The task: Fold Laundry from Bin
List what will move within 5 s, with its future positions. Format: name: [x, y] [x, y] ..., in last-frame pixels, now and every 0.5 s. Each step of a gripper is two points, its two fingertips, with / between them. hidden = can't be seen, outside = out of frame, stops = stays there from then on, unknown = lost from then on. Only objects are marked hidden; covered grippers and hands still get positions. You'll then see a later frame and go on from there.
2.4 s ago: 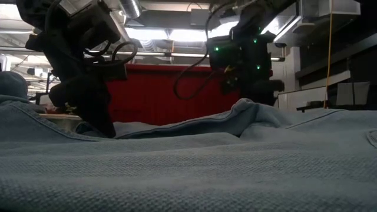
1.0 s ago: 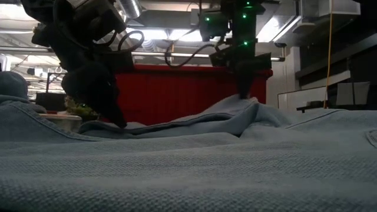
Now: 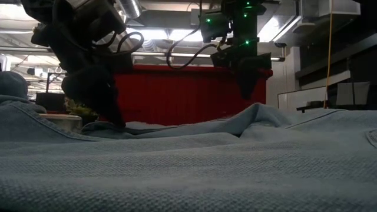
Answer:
left gripper: [124, 127]/[120, 128] [117, 131]/[112, 132] [128, 99]/[124, 100] [103, 136]/[99, 137] [96, 111]/[92, 111] [84, 72]/[81, 72] [62, 75]/[59, 75] [50, 79]/[47, 79] [48, 81]/[41, 77] [45, 83]/[36, 79] [36, 86]/[27, 83]
right gripper: [245, 99]/[249, 100] [238, 98]/[242, 99] [233, 112]/[237, 113] [249, 135]/[253, 136] [245, 133]/[249, 133] [239, 128]/[243, 129] stops

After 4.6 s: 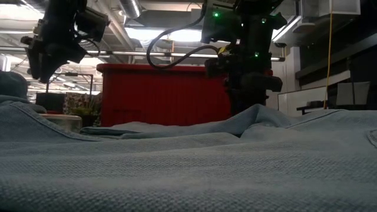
light blue jeans: [191, 154] [191, 154] [191, 153] [188, 152] [176, 145] [172, 138] [168, 132] [167, 124] [179, 114] [188, 109] [188, 109]
left gripper: [45, 83]/[35, 79] [34, 87]/[25, 84] [30, 85]/[23, 83] [31, 69]/[27, 68] [37, 25]/[31, 24] outside outside outside outside outside outside
right gripper: [237, 128]/[245, 130] [237, 128]/[246, 130] [237, 128]/[246, 130] [237, 128]/[246, 130] [235, 122]/[245, 124] [226, 91]/[237, 93] [217, 60]/[229, 63] [210, 35]/[223, 39] outside outside outside

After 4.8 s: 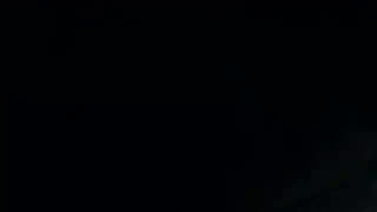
light blue jeans: [188, 109] [188, 109] [188, 109] [188, 109] [190, 115] [193, 130] [194, 141] [194, 150] [194, 154] stops
left gripper: outside outside outside outside outside [41, 115]/[45, 112] [44, 116]/[48, 113] [50, 119]/[53, 116] [47, 120]/[52, 116] [34, 116]/[38, 113] [18, 112]/[21, 109]
right gripper: outside outside outside outside outside [257, 79]/[266, 81] [256, 87]/[265, 89] [255, 100]/[264, 102] [270, 110]/[290, 112] [295, 110]/[315, 113] [320, 108]/[338, 111]

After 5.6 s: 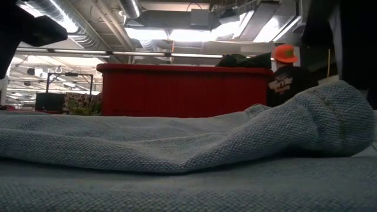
light blue jeans: [194, 154] [193, 157] [192, 158] [190, 159] [190, 159] [191, 159] [190, 159] [189, 160] [188, 160] [189, 160] [195, 156]
right gripper: [350, 106]/[365, 110] [336, 115]/[358, 118] [344, 121]/[362, 125] [351, 127]/[365, 132] [357, 131]/[369, 136] outside outside outside [314, 194]/[335, 200] [290, 187]/[308, 192] [196, 151]/[204, 154]

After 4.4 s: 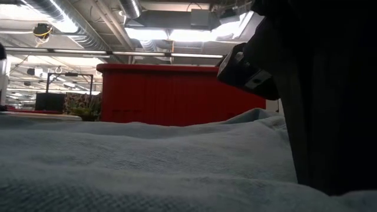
light blue jeans: [188, 160] [193, 157] [199, 152] [199, 153] [198, 157] stops
left gripper: outside outside outside outside outside outside outside outside [16, 131]/[24, 130] [7, 111]/[14, 109] [0, 97]/[0, 95]
right gripper: [310, 194]/[331, 200] [208, 157]/[216, 159] [167, 137]/[173, 140] [197, 146]/[205, 149] [225, 147]/[234, 149] [217, 108]/[224, 110] [209, 69]/[215, 72] [204, 83]/[210, 86] [220, 131]/[225, 132] [216, 124]/[222, 125] [211, 104]/[217, 105]

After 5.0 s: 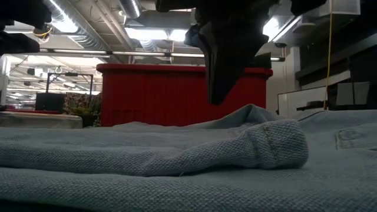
light blue jeans: [197, 159] [197, 159] [197, 159] [197, 159] [197, 159] [197, 159] [195, 159] [193, 159] [185, 155] [171, 148] [166, 142]
right gripper: [211, 104]/[217, 105] [209, 103]/[221, 105] [207, 101]/[225, 106] [207, 101]/[225, 106] [207, 101]/[225, 106] [207, 101]/[225, 106] [209, 88]/[229, 91] [213, 65]/[237, 66] [214, 42]/[239, 39] [212, 28]/[237, 21] outside

